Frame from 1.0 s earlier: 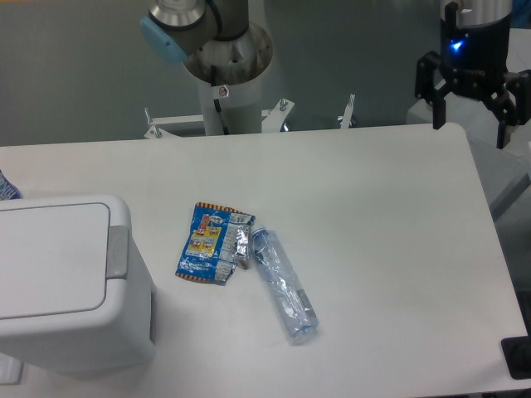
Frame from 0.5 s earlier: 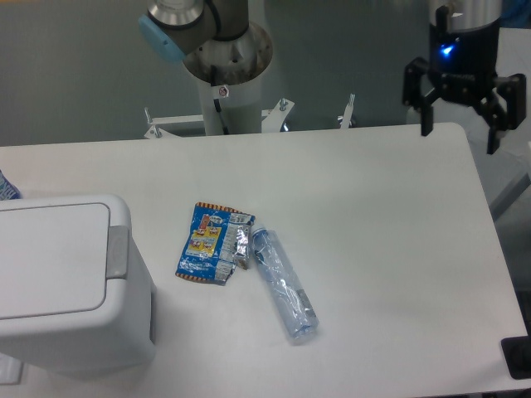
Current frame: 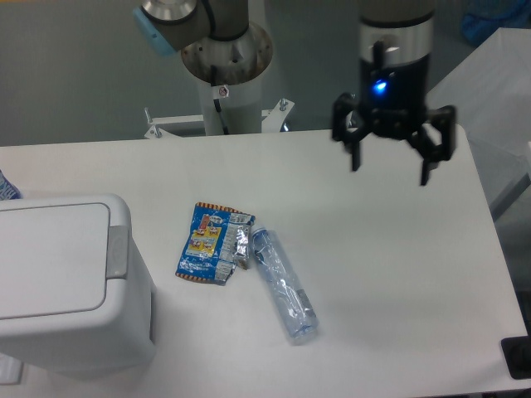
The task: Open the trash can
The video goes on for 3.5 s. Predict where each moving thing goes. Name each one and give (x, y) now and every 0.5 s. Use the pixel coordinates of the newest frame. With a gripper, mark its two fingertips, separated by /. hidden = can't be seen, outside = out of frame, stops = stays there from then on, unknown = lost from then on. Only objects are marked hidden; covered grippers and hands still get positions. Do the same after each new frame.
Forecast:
gripper: (423, 180)/(359, 168) (355, 221)/(286, 223) (272, 233)/(204, 245) (217, 240)/(150, 253) (194, 256)/(128, 267) (193, 257)/(127, 267) (193, 257)/(127, 267) (200, 252)/(129, 263)

